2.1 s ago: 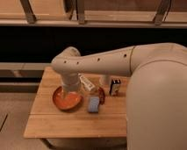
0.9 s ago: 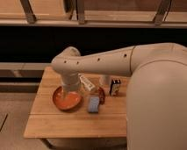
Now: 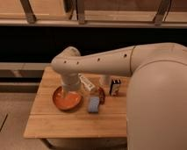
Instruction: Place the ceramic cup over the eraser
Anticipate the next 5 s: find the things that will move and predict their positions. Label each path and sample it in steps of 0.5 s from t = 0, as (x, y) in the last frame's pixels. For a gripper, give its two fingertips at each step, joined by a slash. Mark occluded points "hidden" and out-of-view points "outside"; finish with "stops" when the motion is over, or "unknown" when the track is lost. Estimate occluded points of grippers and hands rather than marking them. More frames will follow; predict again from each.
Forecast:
robot's right gripper: (65, 98)/(83, 96) (64, 80)/(82, 77) (68, 70)/(85, 66) (84, 70)/(100, 67) (97, 67)/(112, 64) (96, 67)/(112, 65) (100, 70)/(114, 68) (105, 73)/(119, 72) (105, 71)/(119, 71) (101, 71)/(114, 72) (97, 72)/(110, 73)

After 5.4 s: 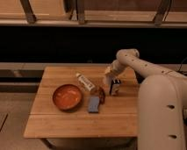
white cup: (109, 77) (112, 74) (115, 67) (115, 59) (108, 69) (105, 75) (109, 73) (116, 74) (119, 77) (120, 77) (117, 78)
robot's right gripper: (106, 75)/(113, 75) (112, 75)/(113, 75) (115, 62)/(116, 62) (114, 52)/(116, 52) (107, 62)/(108, 62) (106, 69)/(107, 70) (109, 68)/(110, 68) (116, 69)/(118, 69) (120, 72)/(121, 73) (121, 72)/(122, 73) (119, 73)/(120, 73)

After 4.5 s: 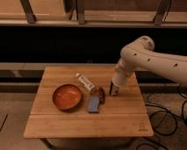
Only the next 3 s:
white cup: (120, 77) (117, 78) (117, 78) stops
robot's right gripper: (121, 72)/(122, 73) (119, 73)/(120, 73) (118, 73)/(119, 73) (117, 72)/(119, 73) (115, 72)/(121, 74) (110, 69)/(127, 76) (109, 69)/(128, 77)

